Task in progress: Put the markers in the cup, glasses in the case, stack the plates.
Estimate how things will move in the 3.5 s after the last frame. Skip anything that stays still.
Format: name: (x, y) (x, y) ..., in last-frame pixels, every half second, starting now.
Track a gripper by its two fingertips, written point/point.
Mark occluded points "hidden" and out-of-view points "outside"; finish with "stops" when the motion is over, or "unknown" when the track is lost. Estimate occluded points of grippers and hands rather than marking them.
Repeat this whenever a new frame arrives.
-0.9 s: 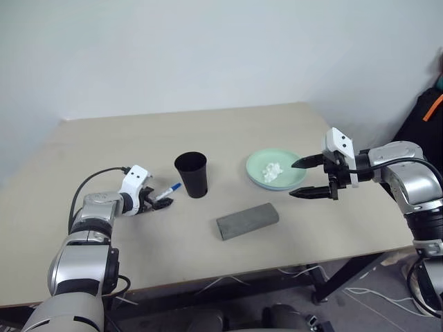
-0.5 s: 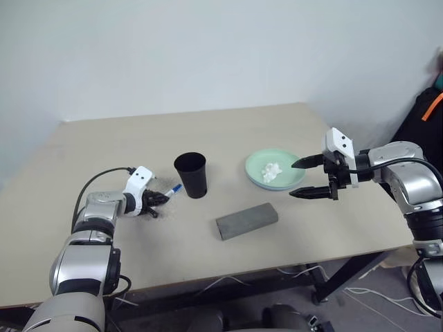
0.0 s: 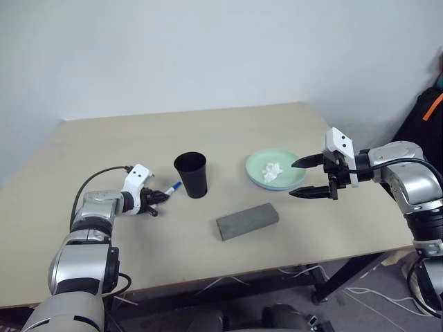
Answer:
white marker with blue cap: (166, 194) (167, 139) (192, 126) (197, 139) (196, 158) (195, 176) (193, 179) (191, 179)
left gripper: (167, 194)/(170, 196) (168, 139)/(171, 141) (194, 124)/(197, 126) (199, 135)/(203, 136) (193, 136)/(204, 140) (188, 138)/(205, 144) (162, 144)/(183, 154) (125, 159)/(148, 176)

